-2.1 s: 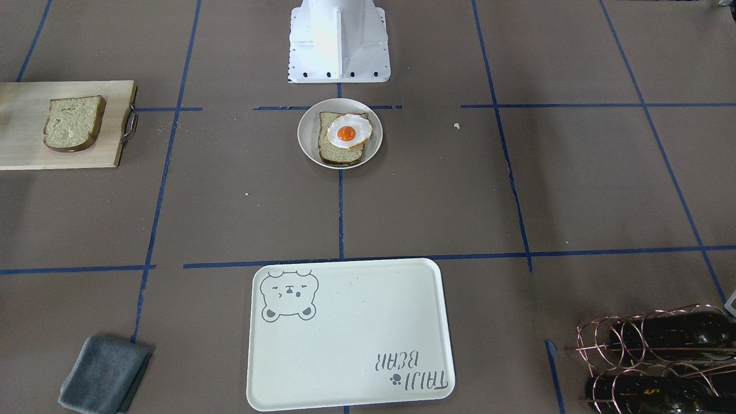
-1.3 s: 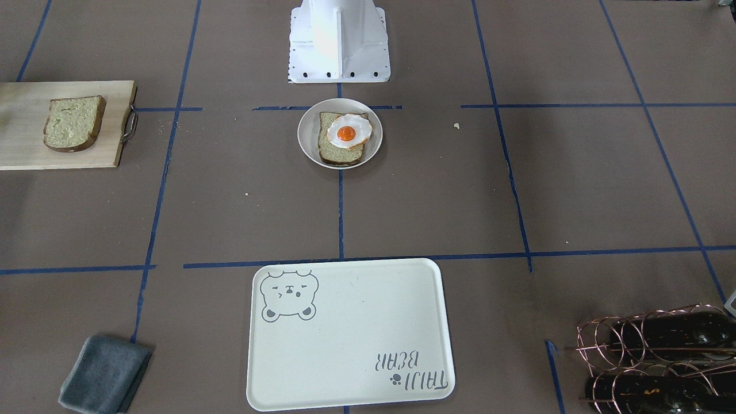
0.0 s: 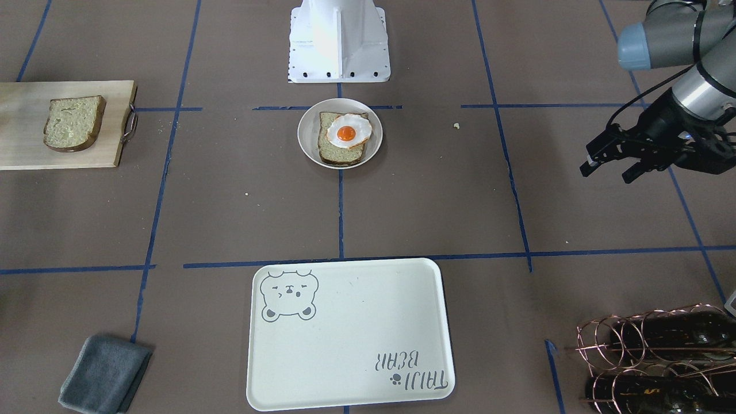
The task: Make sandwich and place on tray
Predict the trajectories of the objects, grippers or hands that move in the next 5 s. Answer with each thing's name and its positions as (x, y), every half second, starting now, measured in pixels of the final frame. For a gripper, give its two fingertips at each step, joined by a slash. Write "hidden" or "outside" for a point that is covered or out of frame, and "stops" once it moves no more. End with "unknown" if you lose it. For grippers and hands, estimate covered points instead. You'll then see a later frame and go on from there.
robot's left gripper: (622, 180)/(583, 174) (564, 174)/(528, 168) (531, 171)/(495, 165) (526, 170)/(491, 165) stops
robot's right gripper: outside outside (25, 130)/outside (51, 129)/(16, 132) (59, 124)/(29, 127) (61, 123)/(41, 125) (58, 124)/(51, 125) (58, 123)/(56, 123) (60, 118)/(58, 118) (45, 109)/(43, 110) (46, 110)/(45, 110)

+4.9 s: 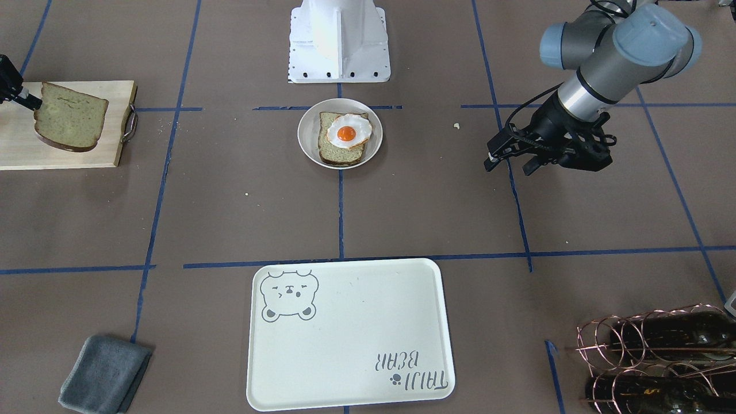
plain bread slice: (70, 116) (118, 131) (206, 128) (299, 121) (338, 121) (337, 124) stops
robot's left gripper: (523, 173)/(487, 169) (523, 174)/(488, 170) (524, 181)/(490, 178) (524, 182)/(490, 179) (523, 182)/(489, 179) (522, 181)/(488, 178) (522, 181)/(488, 178) (515, 179)/(481, 176) (472, 166)/(439, 164) (429, 146)/(395, 147) (402, 133)/(381, 134)
robot's right gripper: (41, 107)/(40, 108) (82, 121)/(81, 122) (215, 123)/(214, 124) (306, 111)/(305, 112) (324, 111)/(323, 112) (325, 114)/(324, 115) (324, 117)/(320, 119) (320, 123)/(295, 135) (290, 137)/(253, 143) (253, 140)/(210, 145) (214, 150)/(169, 155)

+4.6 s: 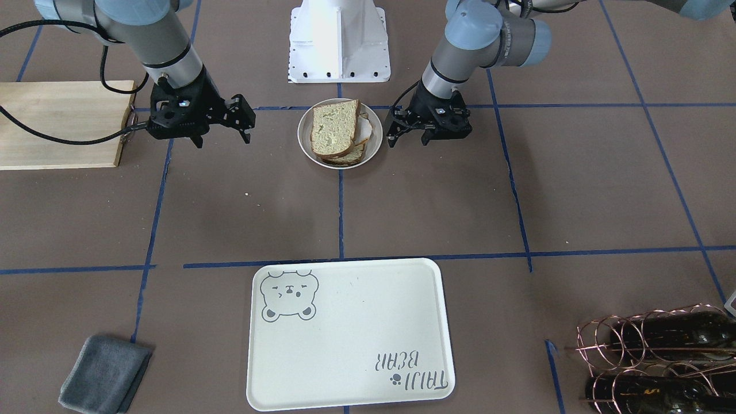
robot's left gripper: (423, 143)/(391, 145) (401, 132)/(380, 133) (391, 127)/(374, 127) (385, 127)/(371, 127) (385, 128)/(371, 128) (386, 127)/(372, 128) (388, 128)/(374, 128) (388, 128)/(375, 129) (390, 130)/(376, 130) (391, 131)/(377, 132) (384, 130)/(372, 131)
robot's right gripper: (247, 142)/(203, 146) (210, 150)/(165, 156) (199, 153)/(153, 159) stops

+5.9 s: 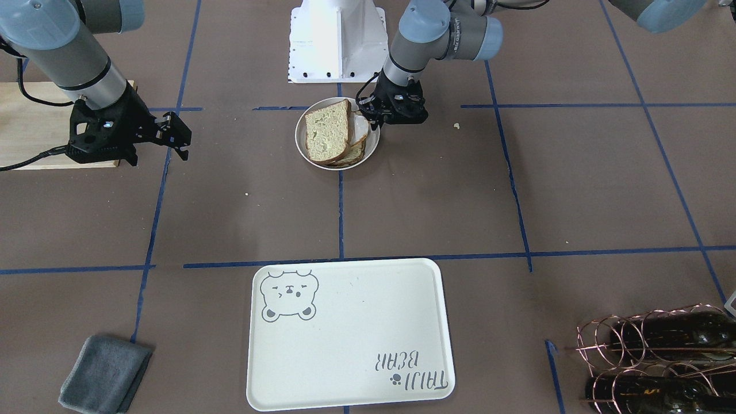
plain bread slice: (328, 131) (334, 157) (341, 183) (345, 251) (345, 299) (343, 320) (342, 335) stops
round white plate: (337, 133) (343, 158) (350, 182) (353, 245) (353, 292) (350, 313) (348, 328) stops
bread slice topped with egg: (340, 138) (348, 162) (355, 185) (360, 249) (359, 294) (356, 315) (353, 329) stops
fried egg: (347, 130) (354, 152) (360, 174) (362, 235) (359, 279) (356, 299) (353, 314) stops
robot's left gripper: (376, 129)/(373, 129) (379, 133)/(377, 133) (389, 153)/(388, 154) (392, 213)/(391, 214) (377, 268)/(376, 269) (376, 283)/(374, 285) (397, 260)/(378, 278) (438, 219)/(408, 233) (513, 205)/(473, 214) (637, 210)/(587, 212) outside/(696, 181)
robot's right gripper: (185, 158)/(139, 163) (142, 163)/(93, 169) (61, 166)/(6, 174) outside outside outside outside outside outside stops

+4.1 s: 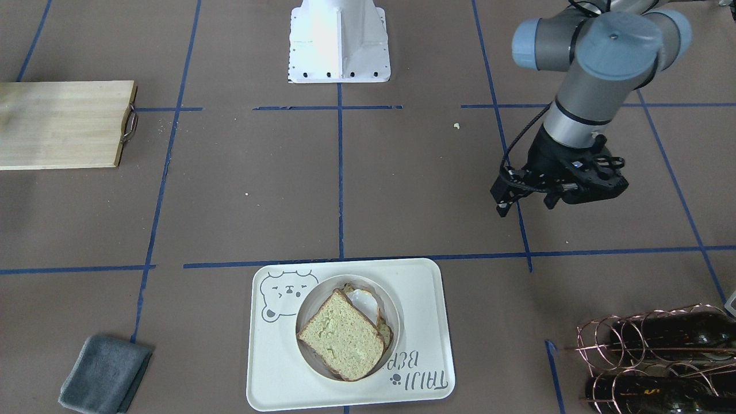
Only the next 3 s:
robot's left gripper: (544, 207)/(500, 214) (678, 207)/(624, 208) outside/(712, 167) outside outside stops

